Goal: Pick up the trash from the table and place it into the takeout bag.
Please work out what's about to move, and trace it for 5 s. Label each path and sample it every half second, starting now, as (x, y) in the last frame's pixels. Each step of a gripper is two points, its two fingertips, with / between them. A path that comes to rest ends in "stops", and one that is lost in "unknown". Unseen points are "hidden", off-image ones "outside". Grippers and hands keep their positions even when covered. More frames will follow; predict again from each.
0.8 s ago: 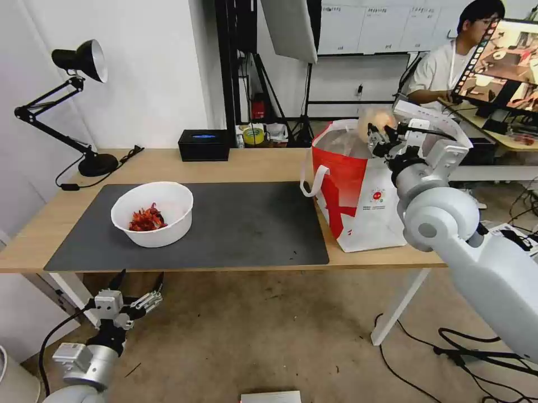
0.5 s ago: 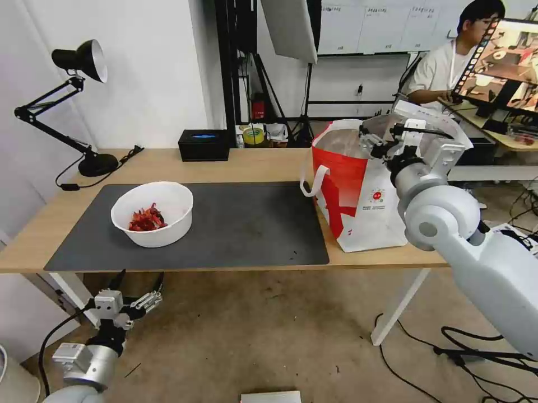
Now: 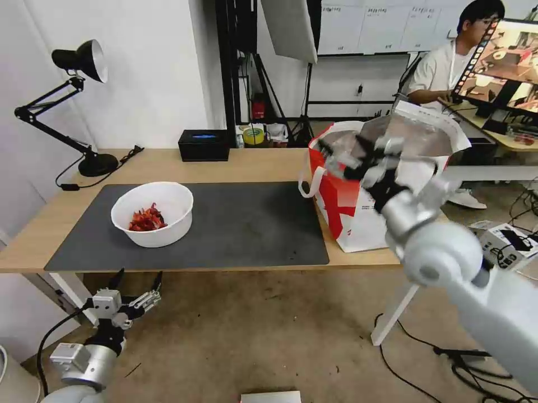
white bowl with crayfish shells: (153, 214) (153, 214) (153, 214) (153, 214) (153, 214) (153, 214) (153, 214) (152, 214) (150, 213) (205, 165) (261, 117)
robot's left gripper: (121, 272)/(162, 273) (116, 277)/(157, 278) (116, 278)/(157, 278) (101, 264)/(143, 263) (77, 202)/(116, 196) (85, 212)/(120, 204) (99, 216)/(132, 207) (108, 221)/(133, 214) (121, 221)/(126, 220) (141, 205)/(141, 205) (199, 131)/(200, 131)
robot's right gripper: (354, 141)/(316, 145) (343, 233)/(306, 243) (348, 270)/(310, 279) stops

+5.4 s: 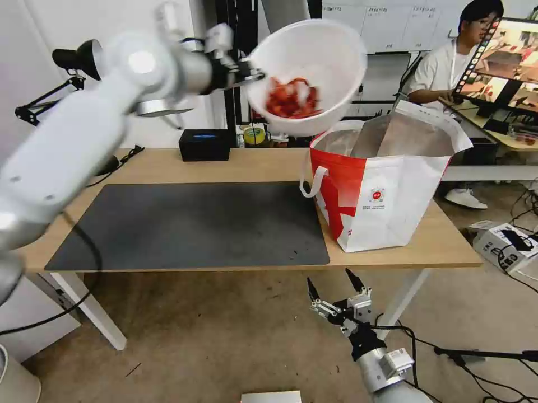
white bowl with crayfish shells: (306, 78) (360, 89) (364, 110) (372, 137) (363, 173) (360, 177) (357, 181) stops
robot's left gripper: (274, 73)/(274, 73) (317, 82)/(318, 82) (323, 93)/(323, 93) (338, 117)/(339, 117) (341, 139)/(357, 141) (304, 106)/(340, 105) (192, 118)/(226, 121) (143, 169)/(178, 172) (106, 237)/(145, 235) (104, 262)/(144, 261) (100, 271)/(139, 270)

